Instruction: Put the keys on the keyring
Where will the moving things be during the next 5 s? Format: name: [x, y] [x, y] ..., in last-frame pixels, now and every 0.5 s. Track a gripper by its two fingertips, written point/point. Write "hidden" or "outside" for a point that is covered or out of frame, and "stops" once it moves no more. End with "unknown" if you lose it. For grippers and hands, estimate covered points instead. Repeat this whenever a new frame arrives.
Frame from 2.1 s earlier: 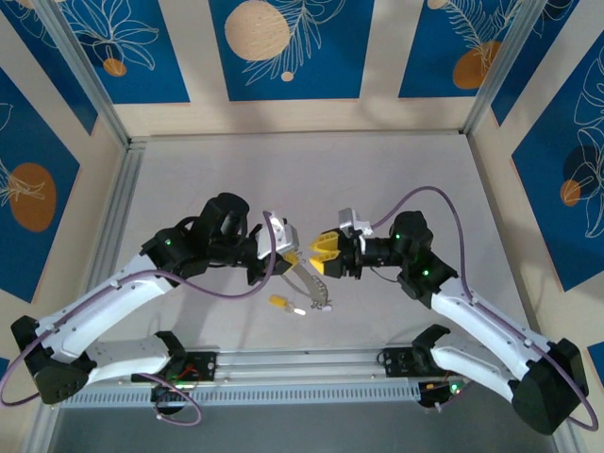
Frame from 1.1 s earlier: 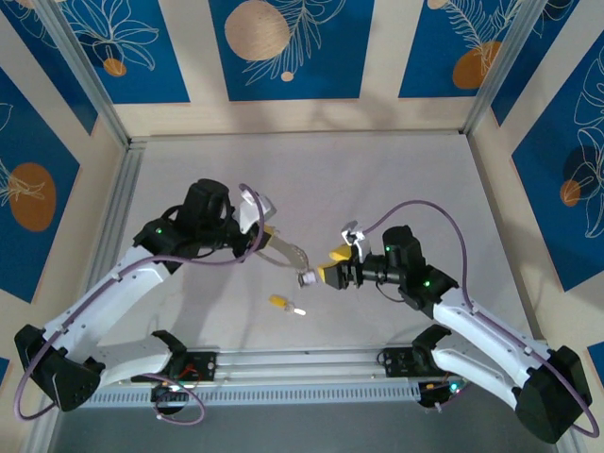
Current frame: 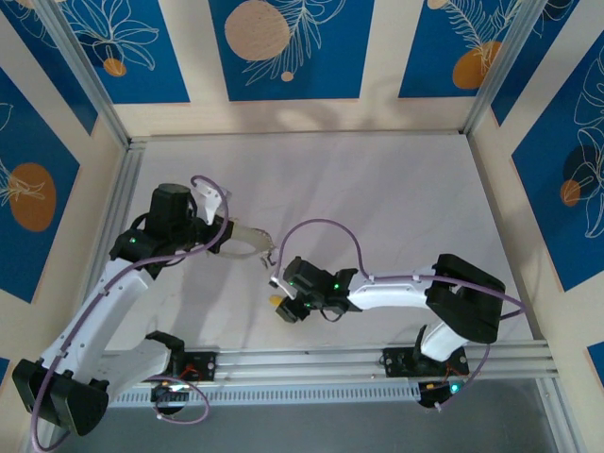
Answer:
large metal keyring plate: [244, 241] [245, 241] [249, 241] [256, 241] [269, 256] [281, 271] stops
key with yellow tag: [287, 305] [287, 305] [286, 302] [289, 286] [285, 271] [281, 267] stops
robot's left gripper: [232, 223]/[233, 223] [234, 223]/[234, 224] [236, 223]/[236, 223] [238, 223]/[239, 223] [257, 239]/[257, 239] [272, 255]/[272, 255] stops
robot's right gripper: [281, 309]/[289, 299] [285, 311]/[290, 303] [287, 309]/[287, 309] [287, 297]/[287, 297] [289, 250]/[289, 250] [285, 262]/[285, 262] [282, 262]/[282, 262] stops

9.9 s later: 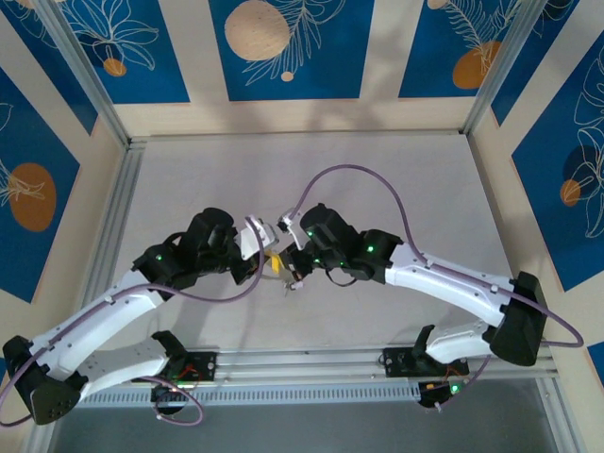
large metal keyring plate: [277, 267] [277, 267] [268, 261] stops
key with yellow tag: [277, 261] [277, 260] [318, 280] [319, 293] [317, 293] [317, 293] [317, 293] [317, 293] [314, 292] [306, 292] [305, 293]
robot's left gripper: [270, 253]/[270, 253] [268, 250]/[268, 251] [260, 245]/[260, 245] stops
robot's right gripper: [282, 256]/[282, 256] [284, 254]/[285, 254] [324, 285]/[325, 285] [325, 295]/[326, 295] [322, 293]/[331, 294] [322, 294]/[331, 297] [322, 294]/[329, 297] [317, 293]/[327, 295] [310, 292]/[320, 292] [301, 286]/[309, 284] [306, 290]/[315, 288]

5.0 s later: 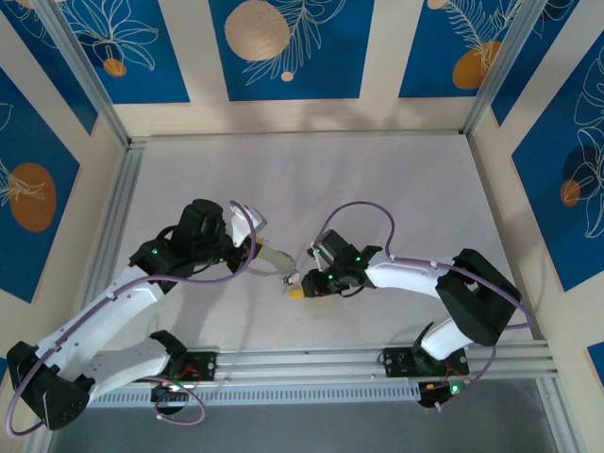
key with yellow tag: [305, 293] [305, 293] [305, 293] [305, 293] [307, 292] [304, 288] [285, 271] [274, 259] stops
robot's left gripper: [262, 243]/[262, 243] [260, 241]/[260, 241] [260, 239]/[260, 239] [260, 239]/[260, 239] [260, 239]/[260, 239] [260, 239]/[260, 239] [264, 246]/[264, 246] [268, 251]/[268, 251] stops
robot's right gripper: [306, 290]/[316, 288] [304, 295]/[313, 291] [305, 293]/[310, 291] [307, 293]/[311, 291] [311, 292]/[311, 292] [303, 279]/[303, 279] [287, 262]/[287, 261] [276, 252]/[276, 251] [279, 250]/[280, 250] [278, 253]/[278, 253] [276, 254]/[277, 254]

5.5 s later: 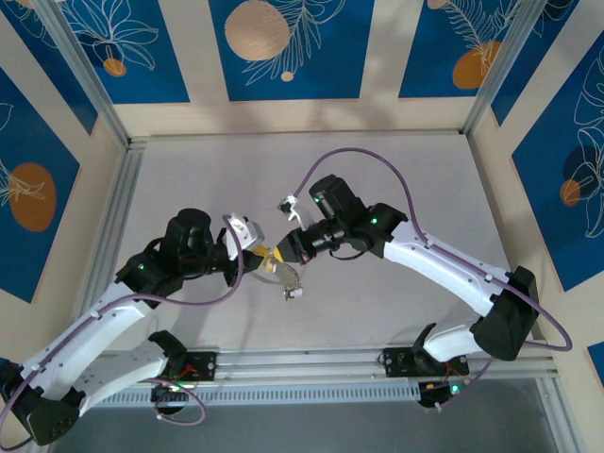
key with yellow tag: [270, 261] [269, 261] [272, 259] [275, 260] [278, 263] [281, 264] [283, 265] [285, 264] [291, 265] [310, 261] [330, 256]
robot's left gripper: [268, 253]/[268, 253] [268, 253]/[268, 253] [269, 255]/[269, 255] [269, 255]/[270, 255] [269, 255]/[270, 255] [261, 247]/[273, 267] [263, 258]/[273, 276] [271, 267]/[273, 270] [270, 268]/[271, 271] stops
robot's right gripper: [276, 254]/[277, 254] [276, 253]/[277, 253] [279, 250]/[279, 250] [282, 250]/[282, 250] [283, 252]/[284, 251] [288, 254]/[288, 254] [289, 253]/[289, 253] [291, 253]/[291, 253] [296, 254]/[297, 254] [314, 254]/[314, 254] [339, 245]/[340, 245]

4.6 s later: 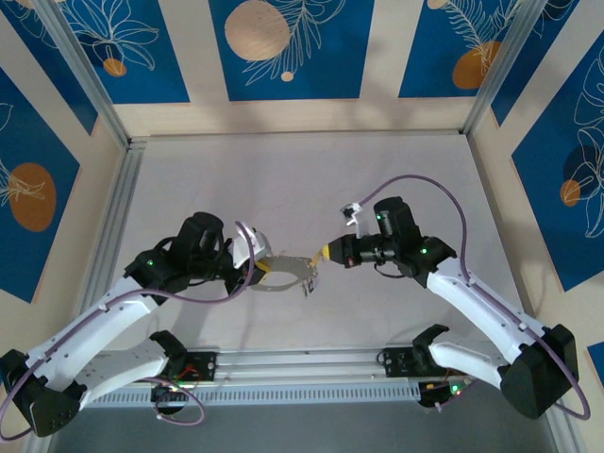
large metal keyring plate: [280, 273] [278, 274] [279, 277] [282, 284] [285, 291] stops
key with yellow tag: [317, 259] [333, 255] [324, 277] [320, 271] [320, 271] hidden hidden hidden hidden hidden hidden
robot's left gripper: [267, 267]/[268, 270] [265, 268]/[267, 271] [267, 271]/[268, 273] [268, 277]/[269, 280] [269, 284]/[270, 287] stops
robot's right gripper: [324, 251]/[324, 251] [336, 251]/[336, 251] [315, 272]/[318, 273] [316, 255]/[326, 253] [303, 274]/[305, 262] [289, 274]/[288, 267] [286, 271]/[286, 269] stops

